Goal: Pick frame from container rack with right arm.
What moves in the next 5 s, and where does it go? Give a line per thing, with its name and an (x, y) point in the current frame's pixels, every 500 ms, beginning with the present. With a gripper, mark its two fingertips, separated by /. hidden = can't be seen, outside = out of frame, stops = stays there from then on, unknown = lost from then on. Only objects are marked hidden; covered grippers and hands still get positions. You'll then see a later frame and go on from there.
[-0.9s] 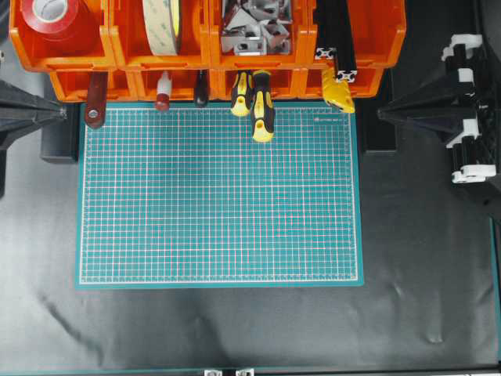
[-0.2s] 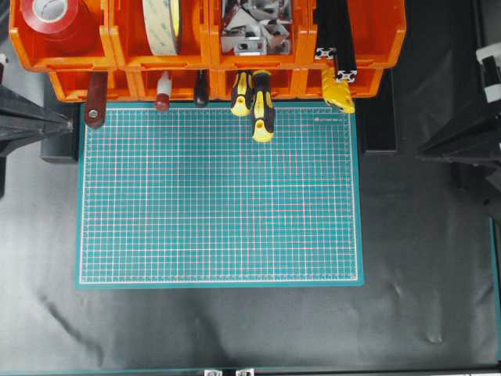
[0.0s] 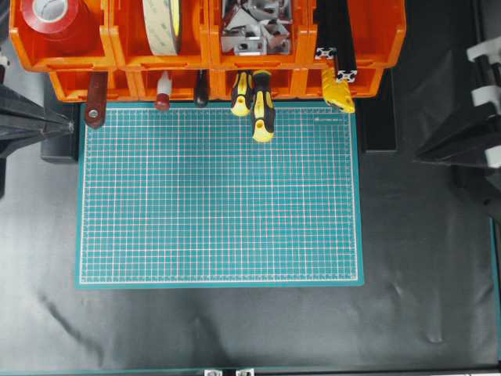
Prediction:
black aluminium extrusion frame: (341, 34) (341, 34) (341, 34) (341, 34) (341, 34) (341, 34) (342, 35) (352, 40) (362, 46) (332, 181) (287, 234)
robot's left gripper: (55, 110)/(54, 117) (58, 114)/(57, 121) (57, 114)/(56, 121) (59, 113)/(58, 119) (62, 111)/(61, 117) (63, 111)/(62, 118) (63, 104)/(62, 111) (61, 100)/(61, 107) (55, 98)/(54, 105) (40, 92)/(39, 98) (33, 88)/(32, 94)
robot's right gripper: (420, 160)/(418, 149) (382, 129)/(382, 118) (384, 120)/(386, 113) (380, 125)/(387, 104) (345, 124)/(367, 83) (337, 87)/(358, 45) (332, 76)/(350, 34) (335, 68)/(342, 52) (354, 89)/(360, 75) (337, 242)/(344, 235) (309, 289)/(305, 283)

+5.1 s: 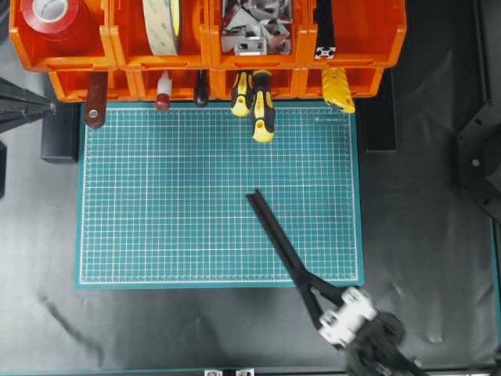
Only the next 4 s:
black aluminium extrusion frame: (279, 240) (227, 209) (218, 191) (222, 197) (226, 201) stops
robot's left gripper: (33, 88)/(33, 95) (34, 88)/(33, 95) (35, 83)/(34, 90) (35, 79)/(34, 86) (35, 79)/(34, 86) (35, 79)/(34, 86) (33, 81)/(33, 88) (22, 83)/(22, 90) (20, 84)/(19, 90)
robot's right gripper: (299, 282)/(294, 276) (242, 234)/(231, 224) (227, 209)/(214, 200) (232, 220)/(219, 210) (251, 246)/(221, 215) (252, 259)/(230, 214) (261, 241)/(257, 182) (318, 224)/(323, 155) (374, 198)/(375, 129)

